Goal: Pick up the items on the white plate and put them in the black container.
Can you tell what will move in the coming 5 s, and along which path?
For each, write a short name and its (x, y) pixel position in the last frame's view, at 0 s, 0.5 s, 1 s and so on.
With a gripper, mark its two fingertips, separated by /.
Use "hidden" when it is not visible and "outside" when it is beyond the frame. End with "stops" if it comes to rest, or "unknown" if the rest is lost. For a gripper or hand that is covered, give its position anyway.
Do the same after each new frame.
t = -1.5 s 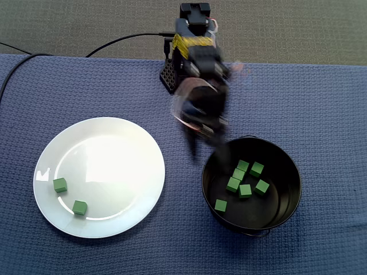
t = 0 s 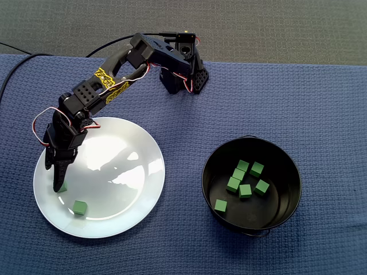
green cube: (60, 185) (60, 185) (59, 185) (58, 179) (59, 144) (98, 122) (246, 172) (249, 177) (251, 181) stops
gripper: (45, 171)/(47, 187) (52, 178)/(55, 192) (54, 179)/(57, 187) (54, 178)/(56, 182) (41, 173)/(41, 175) (113, 119)/(113, 119) (241, 174)/(243, 175) (233, 166)/(253, 176) (79, 165)/(100, 181) (51, 189)/(70, 203) (61, 199)/(79, 212)

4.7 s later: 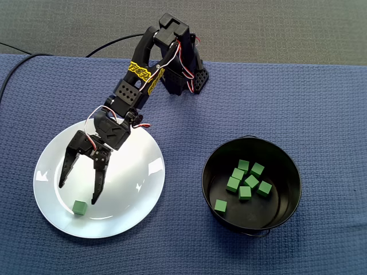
green cube: (80, 208) (80, 208) (80, 208) (76, 206) (72, 203) (56, 195) (180, 159) (222, 163) (220, 179) (218, 183) (218, 183)
gripper: (57, 189)/(76, 203) (60, 199)/(77, 213) (62, 206)/(76, 217) (61, 206)/(67, 211) (61, 205)/(62, 206) (48, 198)/(49, 199) (162, 156)/(163, 156) (218, 163)/(219, 165) (224, 165)/(231, 174) (209, 126)/(233, 131) (173, 123)/(186, 125)

